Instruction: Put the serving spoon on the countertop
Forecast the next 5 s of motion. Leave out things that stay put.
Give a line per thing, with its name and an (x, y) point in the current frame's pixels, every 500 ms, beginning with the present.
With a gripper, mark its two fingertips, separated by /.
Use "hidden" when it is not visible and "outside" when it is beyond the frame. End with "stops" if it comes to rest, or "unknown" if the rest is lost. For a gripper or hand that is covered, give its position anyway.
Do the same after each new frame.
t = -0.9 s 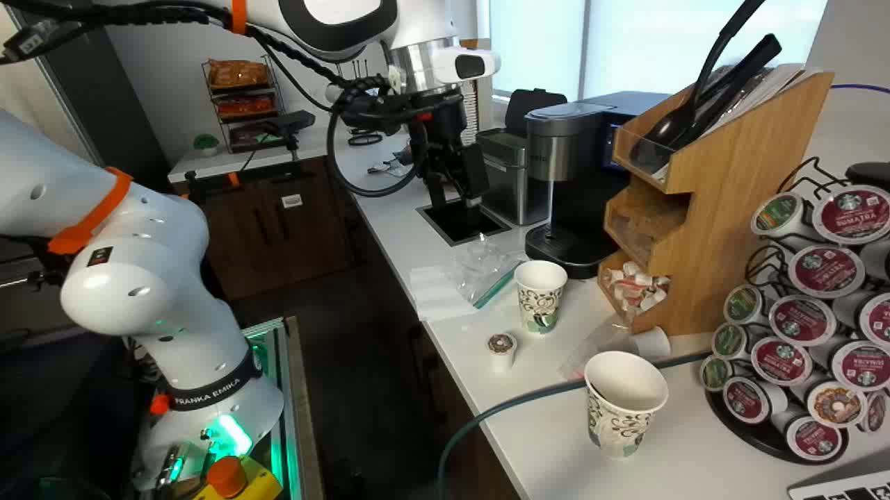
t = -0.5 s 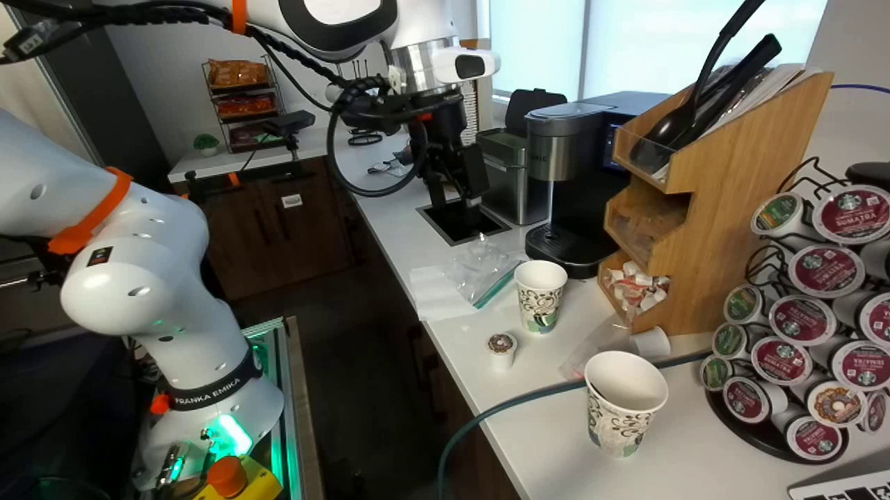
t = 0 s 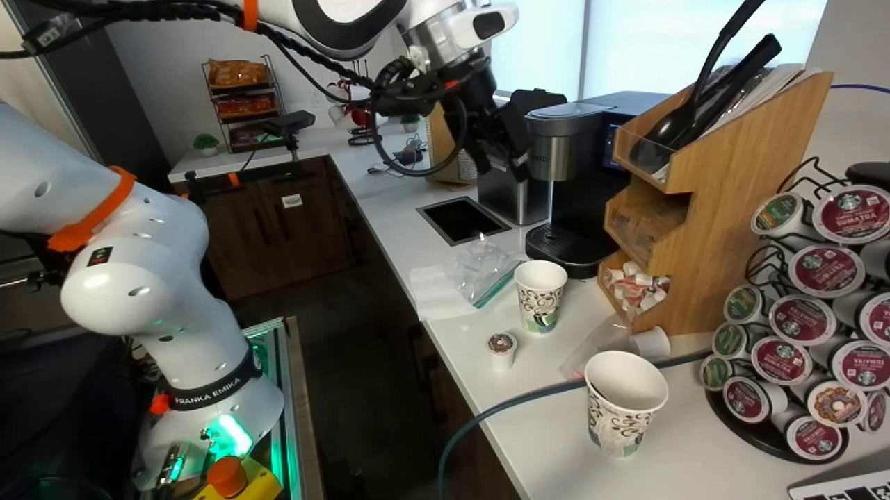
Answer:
black serving spoon: (693, 94) (693, 94) (693, 94) (693, 94) (693, 94) (699, 89) (670, 57) (637, 48) (601, 96) (571, 159) (543, 222)
gripper: (525, 179)/(489, 173) (628, 99)/(587, 102) (661, 92)/(619, 93) (688, 88)/(649, 82) (715, 94)/(691, 87) (713, 88)/(705, 86) (709, 8)/(700, 8) (668, 25)/(659, 29) (584, 118)/(579, 120) (564, 162)/(560, 162) (508, 273)/(506, 269)

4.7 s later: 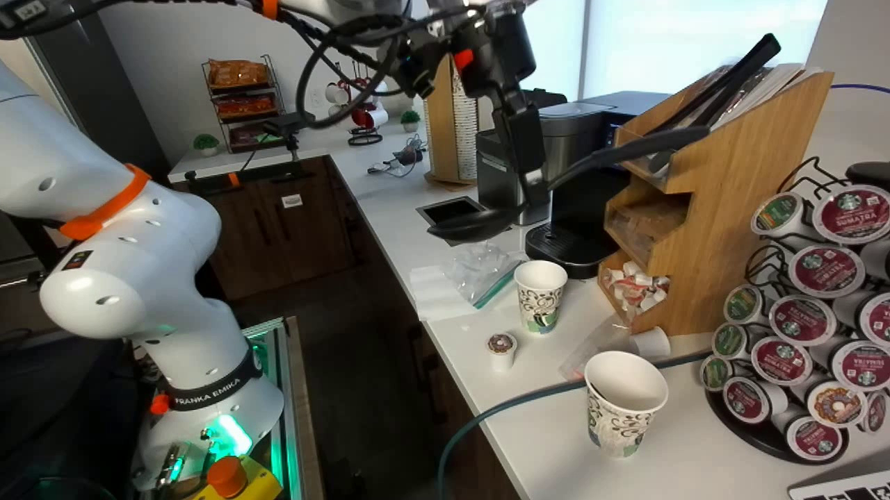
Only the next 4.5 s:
black serving spoon: (560, 181) (535, 243) (510, 306) (524, 322) (546, 330) (554, 332) (557, 340) (556, 356) (555, 373) (553, 389)
gripper: (543, 203)/(540, 201) (499, 300)/(497, 295) (498, 331)/(494, 325) (520, 339)/(515, 333) (538, 343)/(535, 338) (551, 345)/(546, 339) (554, 354)/(548, 348) (559, 371)/(552, 366) (561, 383)/(546, 374) (564, 346)/(533, 322)

